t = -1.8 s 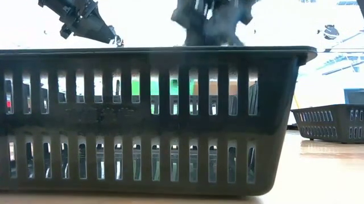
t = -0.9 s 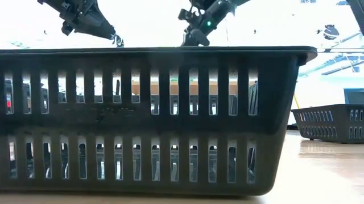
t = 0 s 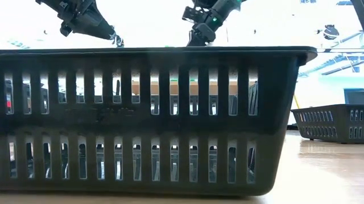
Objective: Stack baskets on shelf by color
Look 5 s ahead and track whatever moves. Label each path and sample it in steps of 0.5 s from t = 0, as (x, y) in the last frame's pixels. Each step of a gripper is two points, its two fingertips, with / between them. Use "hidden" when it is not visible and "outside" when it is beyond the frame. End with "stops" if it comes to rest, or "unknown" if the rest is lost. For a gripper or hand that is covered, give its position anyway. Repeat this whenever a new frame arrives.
robot's left gripper: (111, 38)/(114, 33) (111, 37)/(114, 33) (111, 38)/(114, 34) (111, 38)/(114, 34) (110, 39)/(114, 34) (110, 39)/(113, 35) (110, 39)/(113, 35) (111, 39)/(112, 36) (140, 10)/(138, 8) (170, 10)/(169, 12) outside
robot's right gripper: (184, 58)/(183, 57) (183, 51)/(183, 51) (180, 58)/(179, 57) (177, 67)/(177, 66) (175, 66)/(176, 66) (175, 65)/(175, 64) (174, 56)/(175, 56) (188, 17)/(186, 21) (270, 63)/(266, 64) (336, 106)/(341, 108) (298, 108)/(308, 117)

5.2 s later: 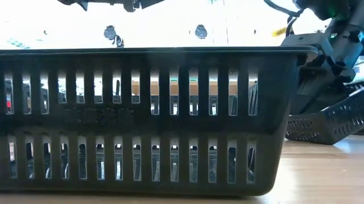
black slotted basket: (326, 118) (303, 117) (290, 123) (289, 123) (279, 86) (243, 51) (168, 18) (158, 42) (147, 66) (146, 72) (146, 72)
robot's left gripper: outside outside outside outside outside outside/(160, 0) (111, 11)/(116, 11) (105, 17)/(109, 16) (104, 15)/(109, 15) (103, 17)/(108, 17) (102, 22)/(106, 23)
robot's right gripper: (293, 117)/(301, 125) (254, 65)/(255, 72) (258, 75)/(261, 81) (281, 119)/(282, 121) (304, 113)/(304, 113) outside outside (144, 22)/(144, 22) (142, 59)/(142, 59) (147, 68)/(147, 68) (157, 31)/(158, 33)

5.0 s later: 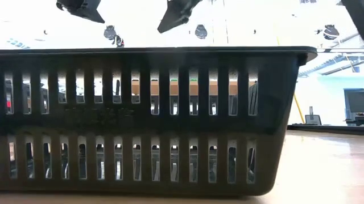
black slotted basket: (122, 120) (122, 120) (122, 120) (119, 120) (113, 120) (132, 35) (139, 8) (143, 8) (148, 37) (152, 62) (147, 70)
robot's left gripper: (102, 22)/(106, 23) (102, 35)/(105, 35) (115, 51)/(120, 50) (138, 34)/(142, 30) (144, 19)/(147, 14) (145, 15)/(148, 11) (116, 1)/outside (107, 9)/(111, 7) stops
robot's right gripper: (157, 31)/(158, 33) (219, 35)/(205, 36) (269, 70)/(248, 60) (271, 97)/(249, 82) (242, 99)/(221, 81) (240, 96)/(238, 95) outside (155, 23)/(155, 23) (161, 51)/(162, 51) (161, 55)/(162, 55) (157, 44)/(158, 44)

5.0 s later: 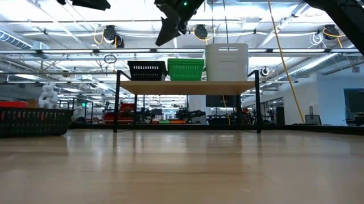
black slotted basket: (27, 122) (27, 122) (27, 122) (30, 120) (40, 115) (36, 122) (36, 122) (35, 122) (34, 122) (45, 121) (86, 72)
robot's left gripper: (107, 9)/(111, 7) (90, 47)/(89, 43) (57, 104)/(58, 103) (54, 120)/(54, 121) (55, 94)/(49, 90) (39, 89)/(36, 85) (11, 85)/(11, 85) (6, 85)/(6, 84) outside outside outside
robot's right gripper: (157, 44)/(158, 44) (170, 14)/(169, 16) (255, 1)/(254, 2) (254, 0)/(254, 1) (255, 7)/(254, 7) (170, 64)/(169, 63) (109, 93)/(104, 82) (101, 121)/(95, 108) (91, 116)/(84, 102) (89, 121)/(84, 111) (107, 43)/(107, 43)

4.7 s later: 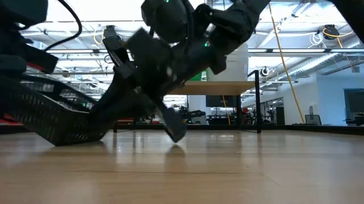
black slotted basket: (52, 110) (109, 47) (149, 13) (144, 52) (145, 61) (147, 69) stops
robot's left gripper: outside (12, 108)/(13, 109) (54, 99)/(56, 99) (60, 103)/(63, 104) (54, 114)/(57, 115) (54, 115)/(56, 116) (83, 93)/(84, 92) (132, 6)/(132, 3) (98, 16)/(98, 14) (93, 42)/(93, 41) (88, 36)/(87, 34)
robot's right gripper: (90, 123)/(90, 121) outside outside (142, 38)/(142, 38) (144, 49)/(145, 49) (139, 40)/(142, 40) outside outside (273, 10)/(273, 10) (272, 27)/(272, 27) (279, 32)/(279, 32)

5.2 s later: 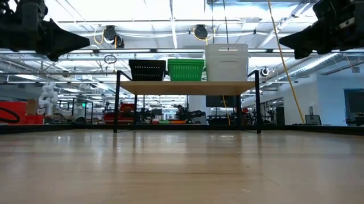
robot's right gripper: (281, 41)/(281, 41) (279, 46)/(279, 46) (279, 53)/(279, 53) (280, 54)/(280, 54) (279, 50)/(279, 50) stops

